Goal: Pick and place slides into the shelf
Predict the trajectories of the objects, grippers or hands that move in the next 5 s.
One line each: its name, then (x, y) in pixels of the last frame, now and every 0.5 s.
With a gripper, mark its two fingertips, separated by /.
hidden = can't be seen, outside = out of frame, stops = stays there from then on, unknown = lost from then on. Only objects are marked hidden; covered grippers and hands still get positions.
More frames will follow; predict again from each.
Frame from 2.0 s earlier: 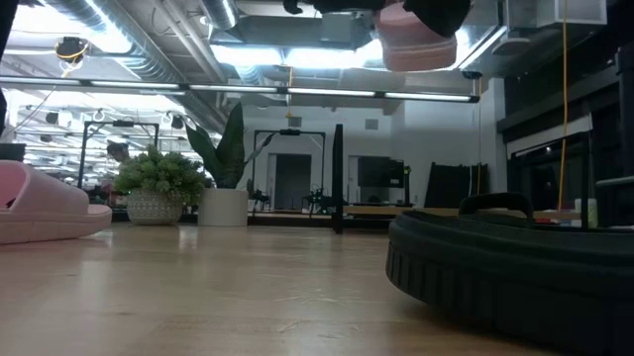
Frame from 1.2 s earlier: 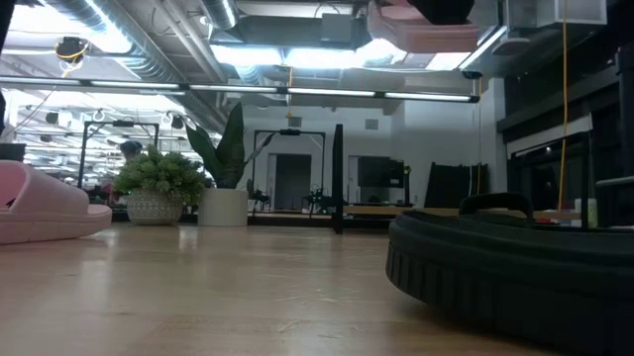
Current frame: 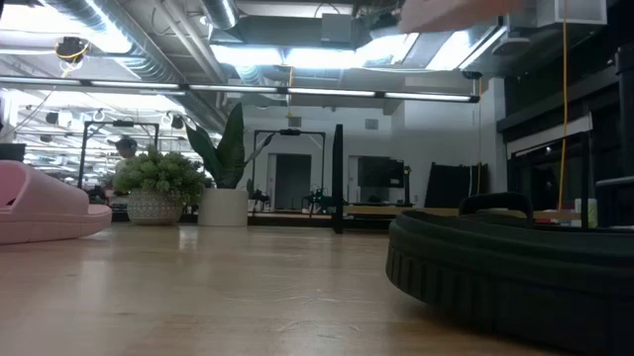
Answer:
pink slide sandal: (460, 7) (483, 45) (500, 69) (522, 94) (522, 113) (518, 127) (516, 139) (519, 150) (521, 160) (522, 166) (523, 171)
robot's left gripper: outside (318, 63)/(319, 63) (288, 124)/(288, 124) (290, 127)/(290, 127) (294, 126)/(294, 126) stops
robot's right gripper: (439, 1)/(439, 1) (455, 46)/(455, 45) (473, 72)/(473, 72) (496, 95)/(496, 94) (494, 114)/(494, 114) (493, 124)/(493, 124) (486, 139)/(486, 138) (496, 158)/(497, 157) (496, 157)/(497, 156) (501, 166)/(501, 165) (498, 164)/(498, 163)

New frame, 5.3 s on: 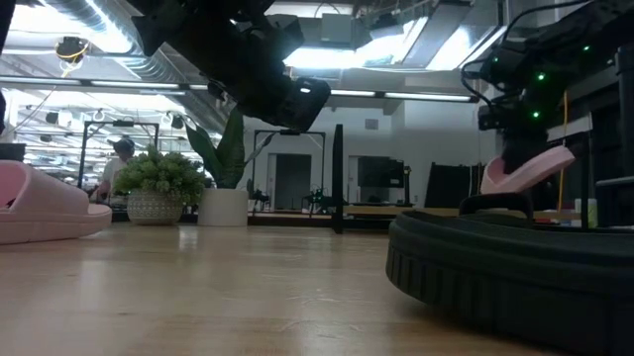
pink slide sandal: (524, 174) (518, 180) (517, 180) (512, 183) (511, 187) (507, 190) (503, 194) stops
robot's left gripper: (297, 123)/(297, 123) (297, 123)/(297, 123) (297, 123)/(297, 123) (298, 123)/(298, 123) (301, 122)/(301, 122) (306, 117)/(306, 117) (307, 116)/(307, 116) (308, 114)/(308, 114) stops
robot's right gripper: (498, 172)/(498, 171) (493, 180)/(494, 180) (492, 181)/(492, 179) (489, 182)/(490, 176) (490, 183)/(491, 175) (491, 173)/(493, 166) (480, 162)/(482, 157) (475, 156)/(474, 150) (472, 180)/(469, 172) (472, 183)/(468, 175) (469, 180)/(469, 179)

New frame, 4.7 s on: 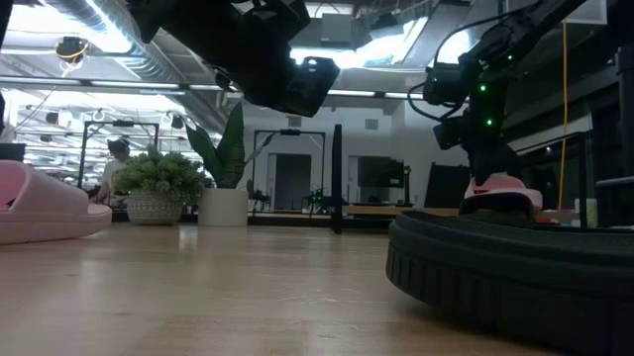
pink slide sandal: (502, 195) (501, 194) (500, 193) (501, 189) (507, 177) (517, 179) (524, 185) (529, 189) (533, 192) stops
robot's right gripper: (471, 184)/(467, 177) (471, 180)/(470, 179) (476, 178)/(476, 177) (473, 173)/(473, 172) (477, 159)/(476, 158) (481, 162)/(480, 161) (488, 175)/(487, 174) (489, 177)/(488, 176) (499, 180)/(495, 178) (501, 182)/(490, 176) (502, 180)/(489, 172)

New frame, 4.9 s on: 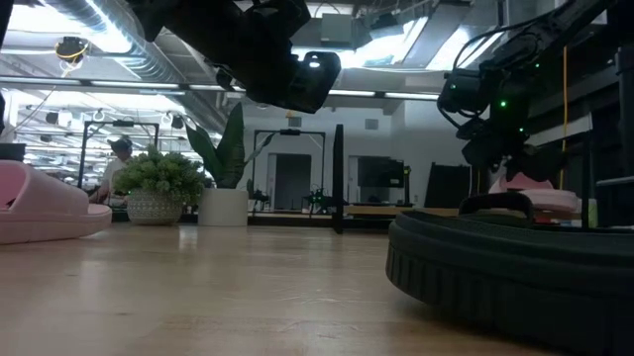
robot's left gripper: (311, 108)/(311, 108) (311, 108)/(311, 108) (311, 108)/(311, 108) (311, 108)/(311, 108) (311, 106)/(311, 106) (305, 90)/(305, 90) (307, 53)/(307, 53) (181, 28)/(181, 28) (47, 94)/(47, 94) outside outside
robot's right gripper: (501, 180)/(488, 171) (506, 181)/(493, 173) (501, 181)/(484, 170) (509, 176)/(493, 164) (470, 142)/(465, 131) (411, 82)/(417, 81) (416, 85)/(414, 93) (428, 98)/(424, 105) stops

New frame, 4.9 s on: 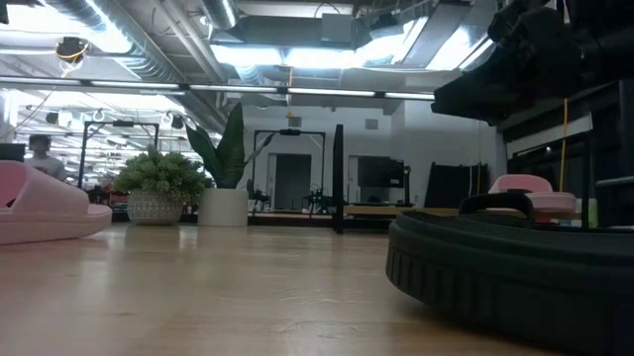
pink slide sandal: (36, 207) (36, 207) (36, 207) (36, 207) (36, 207) (36, 207) (36, 207) (38, 208) (37, 210) (38, 212) (58, 209)

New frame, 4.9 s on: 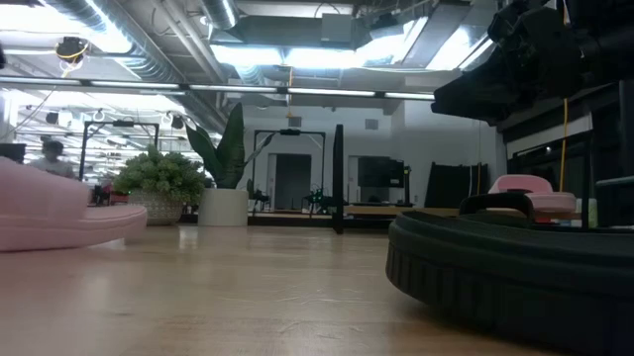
pink slide sandal: (47, 211) (104, 204) (162, 197) (214, 191) (241, 192) (269, 192) (292, 192) (298, 190) (304, 187) (315, 184) (328, 179)
robot's left gripper: outside (89, 180)/(89, 180) (167, 185)/(171, 184) (216, 188)/(220, 187) (265, 175)/(266, 174) (278, 197)/(280, 196) (279, 194)/(280, 194) (288, 190)/(288, 190) (293, 187)/(293, 187) (304, 178)/(304, 178) (306, 179)/(306, 178)
robot's right gripper: (427, 97)/(424, 108) (427, 97)/(424, 108) (427, 97)/(424, 108) (427, 97)/(424, 108) (427, 97)/(424, 108) (427, 98)/(424, 109) (391, 84)/(388, 94) (324, 125)/(334, 125) (321, 152)/(334, 145) (333, 163)/(345, 152) (340, 158)/(353, 143)

